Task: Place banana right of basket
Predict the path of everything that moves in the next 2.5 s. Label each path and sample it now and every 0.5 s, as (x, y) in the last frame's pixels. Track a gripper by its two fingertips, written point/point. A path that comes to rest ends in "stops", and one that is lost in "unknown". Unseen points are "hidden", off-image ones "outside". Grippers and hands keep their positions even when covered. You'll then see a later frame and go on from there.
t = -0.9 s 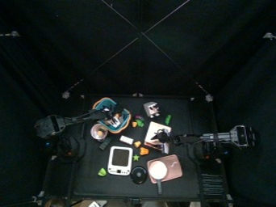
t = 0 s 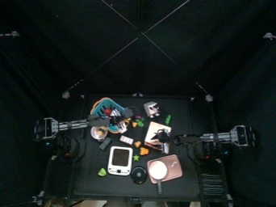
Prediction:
yellow toy banana: (121, 119) (129, 128) (132, 131) (134, 131) stops
robot's left gripper: (126, 118)/(129, 125) (133, 125)/(135, 132) (136, 127)/(137, 134) (136, 128)/(138, 135) stops

